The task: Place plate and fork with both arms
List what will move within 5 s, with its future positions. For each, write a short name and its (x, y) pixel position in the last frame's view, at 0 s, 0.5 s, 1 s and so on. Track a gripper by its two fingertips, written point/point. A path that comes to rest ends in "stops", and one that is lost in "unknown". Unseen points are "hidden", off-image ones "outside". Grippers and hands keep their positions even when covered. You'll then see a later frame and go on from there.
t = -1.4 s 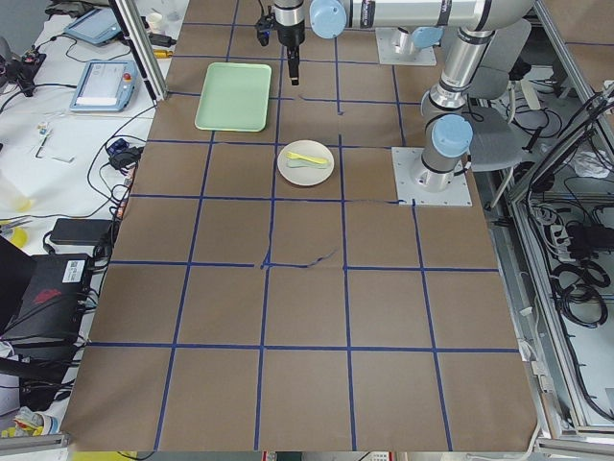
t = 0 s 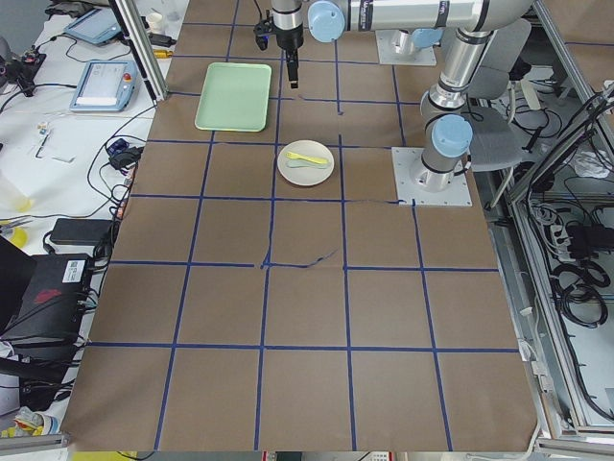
white round plate: (305, 162) (305, 162) (305, 162) (305, 162) (305, 162) (305, 162) (305, 162) (303, 161) (297, 158) (292, 156) (268, 128)
yellow plastic fork: (307, 158) (307, 158) (307, 158) (307, 158) (307, 158) (307, 158) (307, 158) (305, 156) (299, 154) (294, 151) hidden
robot's left gripper: (294, 88)/(293, 70) (293, 90)/(292, 71) (293, 93)/(292, 74) (291, 128)/(288, 108) (296, 172)/(295, 150) (301, 190)/(299, 170) (304, 194)/(303, 177) (305, 187)/(305, 185) (300, 186)/(300, 184) (295, 179)/(295, 178) (273, 152)/(273, 151)

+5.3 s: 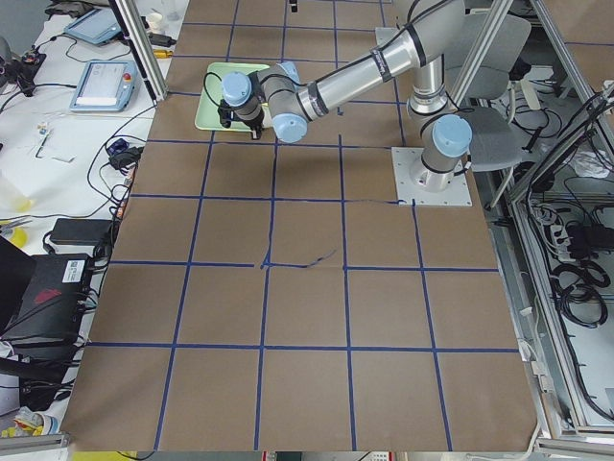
white round plate: (252, 110) hidden hidden hidden hidden hidden hidden (235, 90) stops
robot's left gripper: (260, 130)/(260, 129) (241, 116)/(241, 115) (234, 111)/(234, 110) (236, 112)/(236, 111) (235, 112)/(235, 110) (227, 115)/(229, 97) (235, 122)/(238, 102) (249, 124)/(252, 105) (256, 128)/(259, 109) (259, 130)/(262, 111) (259, 132)/(262, 113)
robot's right gripper: (293, 12)/outside (293, 12)/outside (293, 12)/outside (293, 12)/outside (293, 12)/outside (289, 12)/outside (274, 20)/(276, 6) (253, 40)/(255, 29) (240, 66)/(243, 60) (238, 79)/(240, 73) (240, 85)/(242, 80)

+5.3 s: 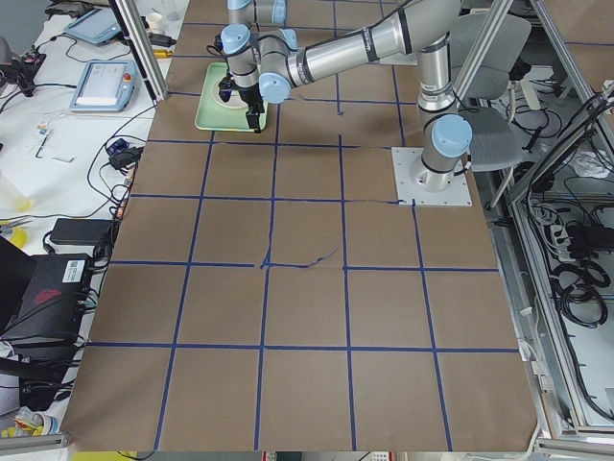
robot's left gripper: (258, 133)/(261, 115) (258, 135)/(262, 116) (258, 135)/(261, 116) (258, 135)/(261, 116) (258, 135)/(261, 116) (258, 134)/(261, 115) (257, 135)/(260, 116) (257, 135)/(260, 116) (257, 135)/(260, 116) (260, 122)/(263, 103) (277, 107)/(278, 90)
robot's right gripper: (240, 87)/(243, 81) (240, 90)/(243, 84) (241, 91)/(243, 84) (242, 90)/(243, 85) (240, 82)/(241, 81) (236, 65)/(236, 64) (242, 65)/(243, 65) (245, 71)/(245, 70) (244, 69)/(245, 61) (255, 40)/(256, 28) (272, 11)/outside

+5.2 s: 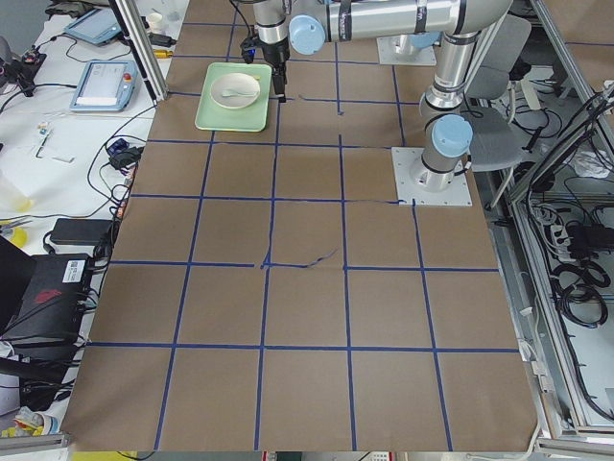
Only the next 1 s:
robot's left gripper: (284, 102)/(284, 85) (290, 95)/(290, 76) (293, 90)/(293, 71)

